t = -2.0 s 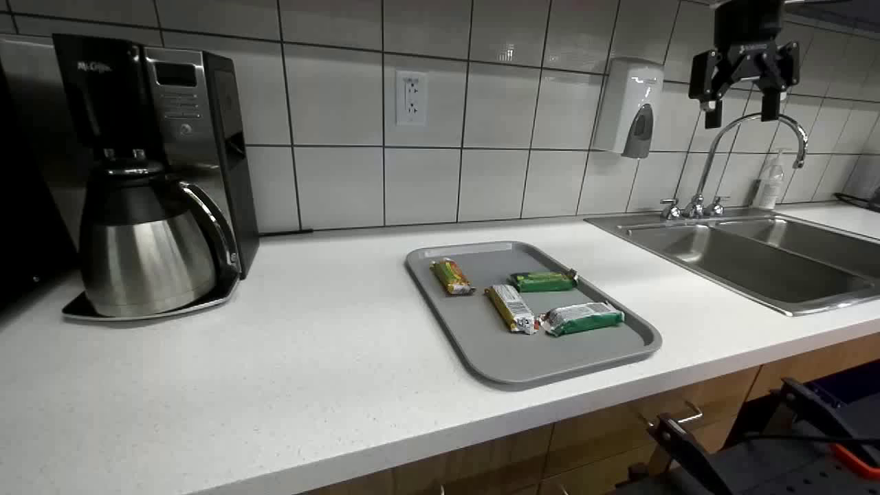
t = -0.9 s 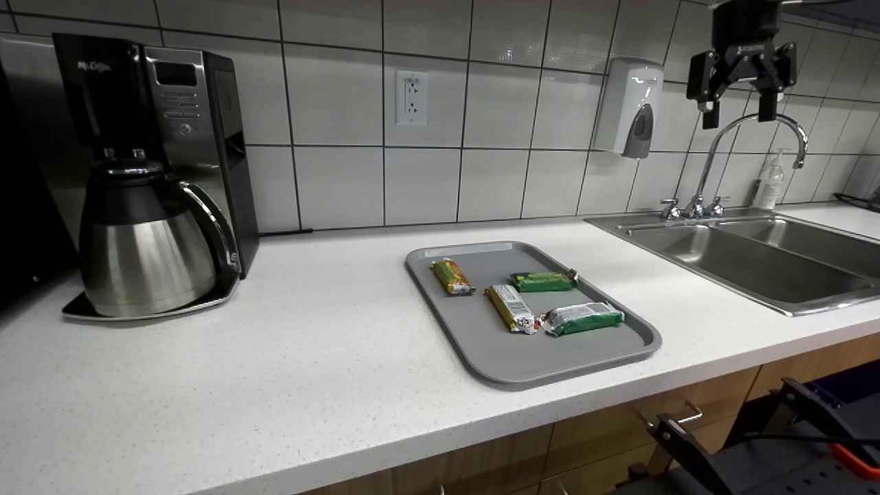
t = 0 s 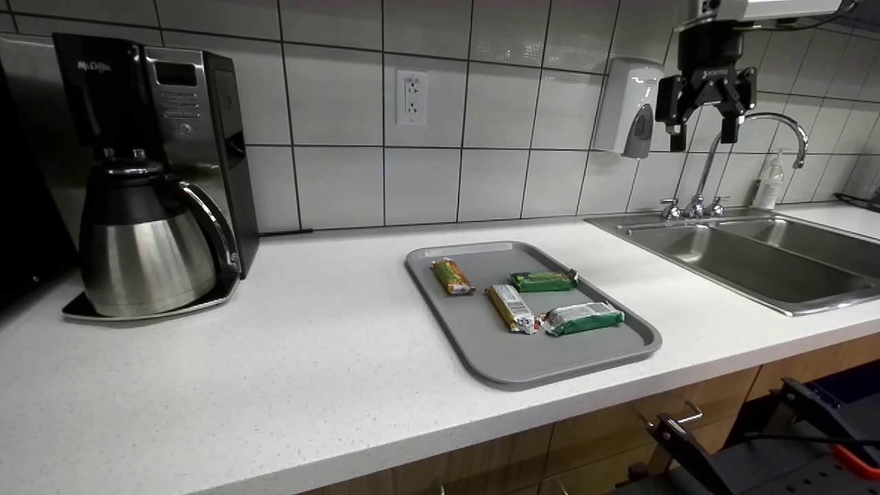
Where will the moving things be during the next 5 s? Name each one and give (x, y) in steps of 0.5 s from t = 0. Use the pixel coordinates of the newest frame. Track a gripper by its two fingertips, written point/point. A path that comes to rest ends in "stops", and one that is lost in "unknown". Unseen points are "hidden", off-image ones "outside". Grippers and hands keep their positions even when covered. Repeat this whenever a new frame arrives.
gripper: (726, 143)/(682, 151) (711, 158)/(670, 166) (695, 171)/(659, 179) (674, 183)/(641, 190) (650, 192)/(623, 201) (631, 202)/(615, 214) (611, 208)/(605, 222) (587, 216)/(586, 232) (566, 229)/(566, 246) (552, 236)/(553, 254) (544, 242)/(549, 262)

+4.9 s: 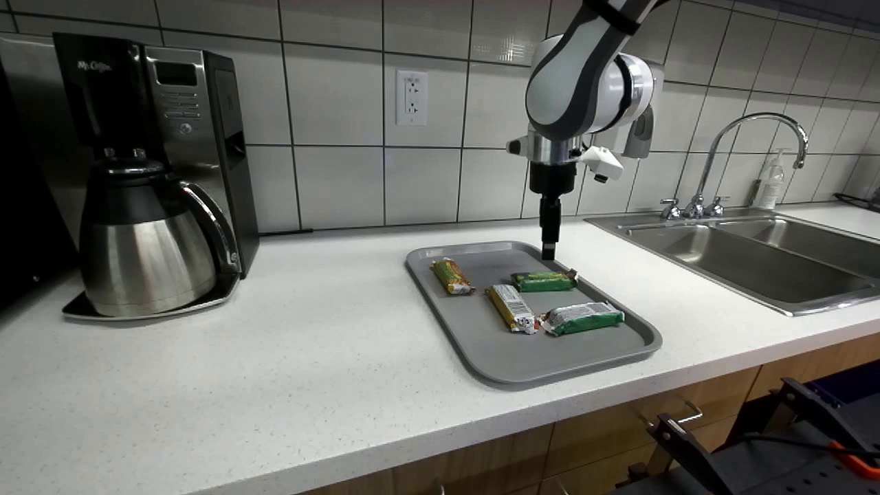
green snack bar: (543, 281) (543, 281) (543, 281) (543, 281) (543, 281) (543, 277) (542, 267) (550, 253) (568, 243) (592, 238) (611, 238)
gripper: (545, 240)/(549, 260) (542, 247)/(549, 266) (540, 259)/(550, 280) (540, 267)/(551, 288) (540, 274)/(549, 291) (541, 278)/(546, 288) (540, 267)/(544, 277) (546, 254)/(548, 263) (568, 244)/(567, 252) (594, 239)/(591, 247) (615, 237)/(611, 245)

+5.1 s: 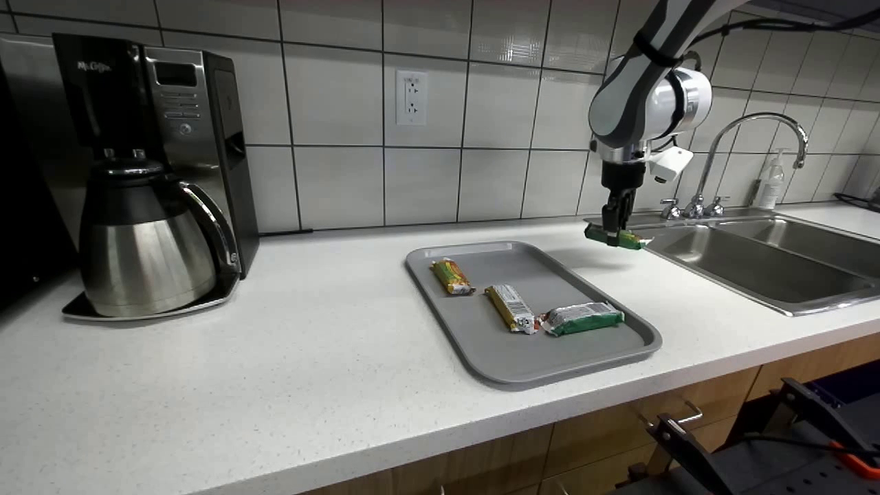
green snack bar: (616, 238) (615, 247) (611, 252) stops
gripper: (619, 238)/(614, 246) (619, 248)/(613, 256) (615, 250)/(607, 259) (615, 238)/(602, 254) (612, 232)/(598, 248) (607, 224)/(593, 239) (609, 219)/(596, 234) (614, 216)/(603, 231) (613, 220)/(603, 237) (606, 232)/(597, 249) (596, 241)/(589, 259)

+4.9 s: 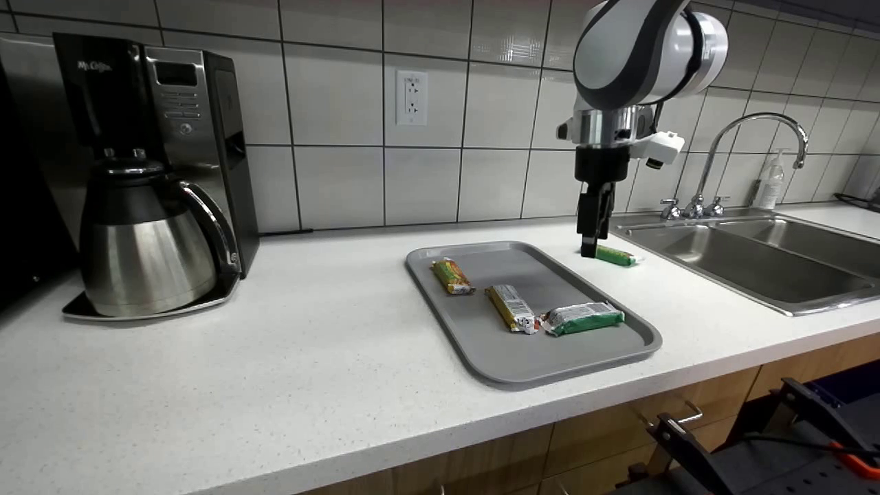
green and white snack bar: (583, 318) (583, 318) (583, 318) (583, 318) (583, 318) (583, 318) (585, 320) (585, 321) (580, 304) (583, 273) (600, 262)
gripper: (598, 239)/(591, 257) (589, 251)/(585, 271) (586, 266)/(591, 290) (589, 282)/(603, 307) (587, 290)/(608, 318) (583, 300)/(606, 329) (583, 310)/(602, 334) (584, 316)/(593, 329) (582, 300)/(590, 313) (584, 272)/(590, 283) (598, 255)/(603, 265)

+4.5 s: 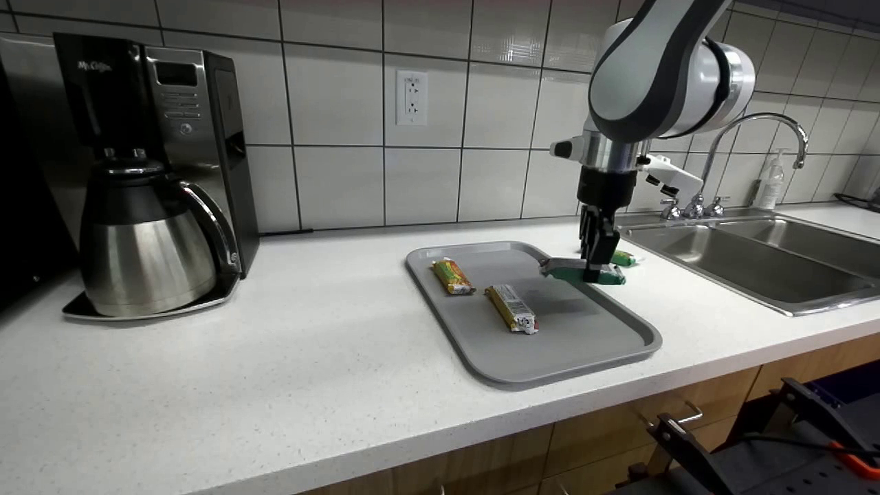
green and white snack bar: (583, 271) (601, 262) (620, 253) (638, 252) (655, 257) (673, 262) (683, 268) (689, 272) (683, 283) stops
gripper: (585, 270)/(591, 281) (600, 255)/(604, 264) (624, 248)/(625, 258) (649, 249)/(648, 258) (668, 255)/(663, 263) (682, 261)/(675, 269) (692, 268)/(685, 276) (697, 271)/(689, 278) (699, 259)/(681, 275) (695, 248)/(673, 264) (679, 240)/(652, 255)

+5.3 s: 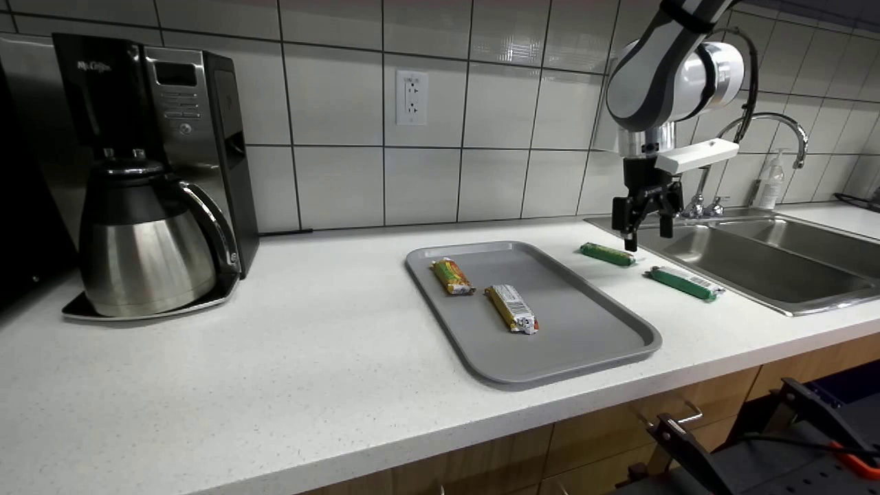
gripper: (664, 237)/(634, 251) (637, 239)/(602, 249) (612, 241)/(573, 251) (584, 242)/(543, 251) (573, 243)/(529, 250) (563, 249)/(518, 256) (560, 260)/(513, 267) (551, 273)/(504, 282) (542, 285)/(495, 294) (538, 292)/(491, 300) (528, 301)/(497, 307)

